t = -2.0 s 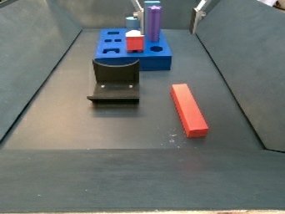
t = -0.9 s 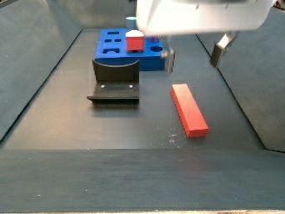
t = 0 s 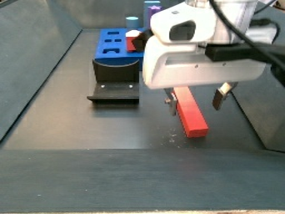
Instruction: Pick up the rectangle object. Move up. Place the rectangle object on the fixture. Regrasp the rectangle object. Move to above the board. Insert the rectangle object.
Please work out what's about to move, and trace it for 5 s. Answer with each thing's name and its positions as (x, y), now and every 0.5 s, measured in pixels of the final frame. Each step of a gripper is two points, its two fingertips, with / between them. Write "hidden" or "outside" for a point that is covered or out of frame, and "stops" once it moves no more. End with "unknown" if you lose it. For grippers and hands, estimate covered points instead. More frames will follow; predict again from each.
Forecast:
red rectangular bar: (189, 110) (189, 110) (189, 110) (189, 110) (190, 110) (194, 110) (196, 109) (195, 106) (198, 96) (204, 78) (209, 59)
gripper: (175, 113)/(213, 108) (178, 125)/(215, 120) (180, 130)/(215, 125) (180, 130)/(215, 125) (179, 123)/(213, 119) (181, 125)/(215, 120) (192, 124)/(207, 122) (190, 122)/(206, 119) (191, 113)/(207, 111) (195, 97)/(212, 95) (200, 79)/(219, 78)

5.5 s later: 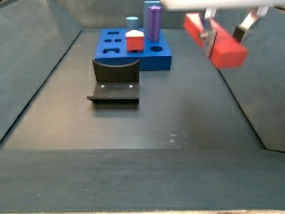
red rectangular bar: (215, 40) (194, 23) (173, 6) (154, 1) (141, 14) (128, 19) (116, 21) (115, 45) (114, 59) (114, 67) (114, 67)
gripper: (208, 55)/(229, 54) (180, 21)/(201, 22) outside/(180, 1) outside (131, 20)/(150, 21) (119, 27)/(137, 27) (106, 27)/(124, 27) (107, 51)/(124, 50) (107, 74)/(122, 73) (97, 82)/(130, 81) (92, 62)/(128, 61)

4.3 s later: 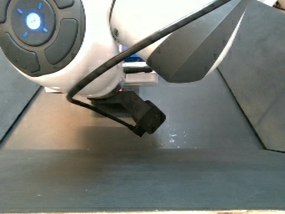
gripper: (101, 85)/(128, 84) (94, 70)/(128, 69) (89, 46)/(127, 46) (86, 10)/(125, 8) outside outside outside outside outside outside (97, 28)/(132, 25)

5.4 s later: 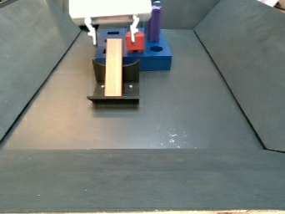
red rectangular bar: (114, 67) (116, 52) (118, 37) (121, 17) (123, 4) hidden hidden hidden hidden hidden hidden
gripper: (100, 47)/(132, 45) (109, 52)/(123, 51) (111, 26)/(126, 25) outside outside outside outside outside outside outside outside

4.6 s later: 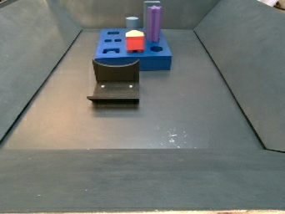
red rectangular bar: hidden hidden (123, 3) (118, 4) (115, 6) (112, 8) (112, 10) (113, 12) stops

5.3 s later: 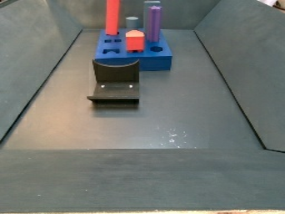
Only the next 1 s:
red rectangular bar: (113, 13) (120, 17) (121, 17)
blue board with pegs: (133, 49) (138, 50) (139, 50)
gripper: outside (116, 2)/(127, 4) (116, 2)/(127, 4)

